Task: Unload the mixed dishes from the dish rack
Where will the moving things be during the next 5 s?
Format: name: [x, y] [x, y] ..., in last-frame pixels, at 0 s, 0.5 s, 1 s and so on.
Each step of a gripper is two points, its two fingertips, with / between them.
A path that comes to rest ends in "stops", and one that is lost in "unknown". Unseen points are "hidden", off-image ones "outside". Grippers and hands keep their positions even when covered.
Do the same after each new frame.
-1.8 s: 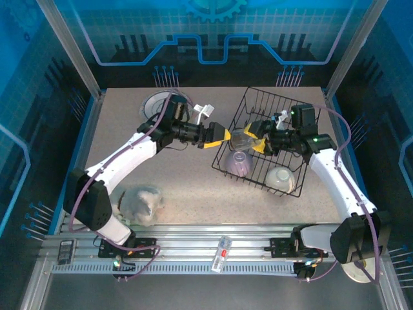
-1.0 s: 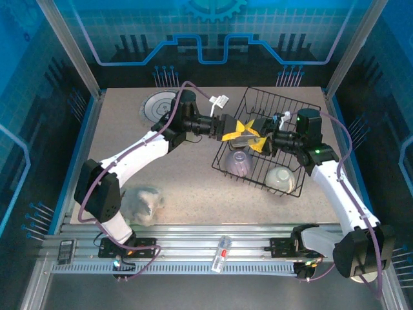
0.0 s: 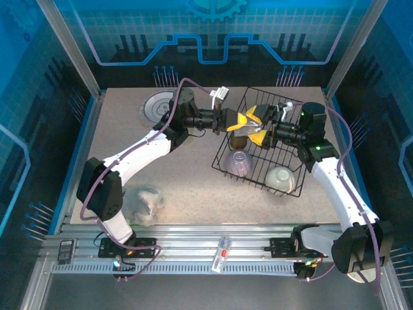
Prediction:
clear plastic cup: [247, 129] [222, 117] [199, 109] [182, 117] [164, 124] [162, 136] stops
robot's left gripper: [246, 121]/[246, 121] [241, 104]/[241, 104] [195, 105]/[196, 105] [157, 119]/[158, 118] [163, 122]/[164, 122] [164, 134]/[165, 134] [164, 133]/[166, 132] [162, 135]/[169, 132] [154, 130]/[171, 124] [154, 123]/[173, 112] [184, 124]/[201, 113]
robot's right gripper: [247, 114]/[248, 132] [255, 111]/[260, 127] [256, 111]/[266, 126] [250, 115]/[263, 130] [258, 127]/[272, 140] [261, 134]/[275, 148] [260, 133]/[274, 148] [261, 135]/[275, 150] [258, 135]/[273, 150] [254, 139]/[272, 151] [251, 141]/[272, 149]

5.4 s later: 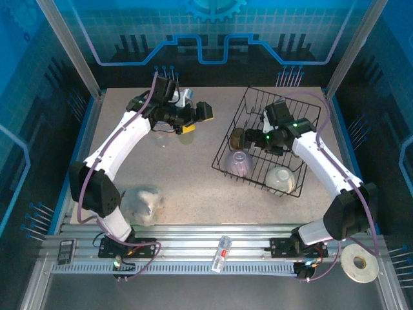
robot's left gripper: [195, 127]/[213, 118] [203, 135]/[219, 126] [201, 134]/[217, 125] [199, 134]/[215, 125] [198, 136]/[213, 127] [199, 136]/[214, 126] [199, 136]/[214, 126] [199, 139]/[214, 128] [199, 139]/[214, 128] [193, 139]/[204, 122] [197, 141]/[209, 126]
robot's right gripper: [243, 144]/[265, 149] [236, 142]/[257, 144] [230, 137]/[247, 137] [231, 135]/[245, 134] [233, 134]/[245, 133] [233, 133]/[246, 133] [233, 133]/[248, 133] [235, 134]/[250, 133] [237, 134]/[248, 134] [239, 133]/[250, 133] [242, 130]/[252, 132]

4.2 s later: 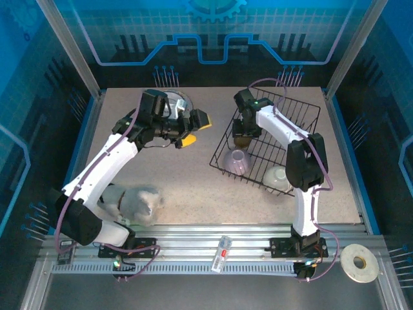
brown translucent cup: [243, 138] [243, 136] [244, 134] [244, 134] [245, 135] [246, 130] [244, 126] [238, 123] [232, 121] [226, 119] [198, 130]
robot's left gripper: [196, 138]/[210, 124] [194, 140]/[205, 124] [198, 142]/[210, 127] [199, 141]/[211, 127] [202, 140]/[214, 128] [212, 134]/[220, 127] [220, 124]/[223, 125] [230, 123]/[231, 125] [233, 121]/[233, 121] [228, 118]/[228, 118] [202, 124]/[202, 124]
robot's right gripper: [238, 135]/[249, 135] [240, 131]/[251, 132] [242, 130]/[253, 132] [242, 132]/[252, 135] [243, 134]/[252, 139] [251, 129]/[256, 137] [251, 121]/[252, 131] [244, 120]/[244, 130] [244, 119]/[243, 129] [243, 108]/[247, 127] [246, 118]/[256, 135]

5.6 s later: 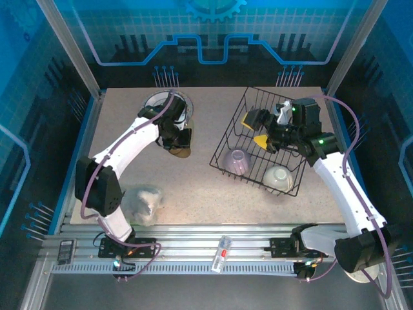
brown translucent cup: [179, 148] [176, 151] [175, 153] stops
robot's left gripper: [186, 147]/[187, 147] [183, 151]/[184, 151] [182, 153]/[182, 153] [179, 153]/[186, 153] [178, 153]/[187, 153] [175, 144]/[192, 143] [185, 135]/[205, 130] [201, 151]/[218, 149] [208, 156]/[221, 155] [213, 156]/[217, 156] [215, 161]/[216, 161]
robot's right gripper: [243, 122]/[254, 138] [244, 122]/[255, 139] [243, 122]/[254, 138] [243, 122]/[254, 138] [243, 122]/[254, 138] [242, 125]/[254, 141] [242, 136]/[257, 149] [236, 157]/[256, 163] [237, 159]/[258, 164] stops

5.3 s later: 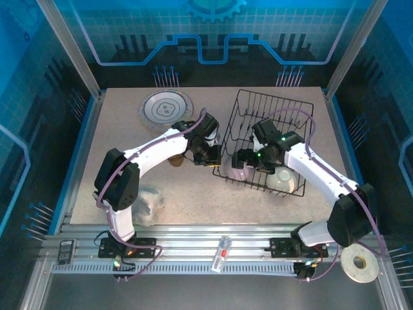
purple bowl: [237, 168] [238, 168] [238, 168] [238, 167] [237, 162] [238, 160] [239, 157] [241, 156] [243, 156] stops
black wire dish rack: [266, 143] [266, 143] [266, 143] [264, 144] [261, 144] [259, 145] [257, 146] stops
robot's left gripper: [217, 165]/[218, 165] [218, 165]/[218, 165] [218, 166]/[219, 165] [218, 167]/[219, 167] [213, 171]/[214, 170] [212, 172]/[212, 172] [212, 172]/[212, 172] [210, 173]/[211, 173] [210, 174]/[210, 173] [210, 173]/[211, 173] [206, 172]/[220, 170]
robot's right gripper: [236, 166]/[257, 170] [235, 169]/[254, 172] [233, 175]/[253, 176] [231, 171]/[251, 172] [233, 166]/[250, 167] [241, 167]/[258, 169] [234, 159]/[257, 160] [231, 159]/[252, 159] [236, 161]/[256, 162] [239, 159]/[259, 161] [240, 151]/[262, 154]

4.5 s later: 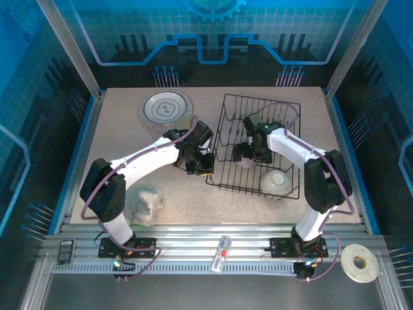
purple bowl: [246, 156] [246, 156] [246, 156] [246, 156] [246, 156] [246, 156] [250, 156] [256, 158] [255, 158] [254, 158] [250, 156]
robot's left gripper: [210, 173]/[211, 173] [206, 172]/[220, 170] [208, 160]/[226, 159] [224, 156]/[232, 155] [225, 163]/[231, 162] [225, 164]/[231, 163] [222, 164]/[228, 163] [220, 164]/[228, 163] [221, 165]/[234, 163] [221, 165]/[236, 163] [222, 165]/[238, 163]
robot's right gripper: [239, 160]/[259, 161] [240, 151]/[262, 154] [250, 150]/[272, 154] [250, 154]/[269, 157] [250, 154]/[269, 157] [252, 145]/[270, 148] [255, 148]/[273, 152] [259, 147]/[276, 153] [257, 154]/[272, 160] [257, 153]/[267, 159] [258, 151]/[263, 155]

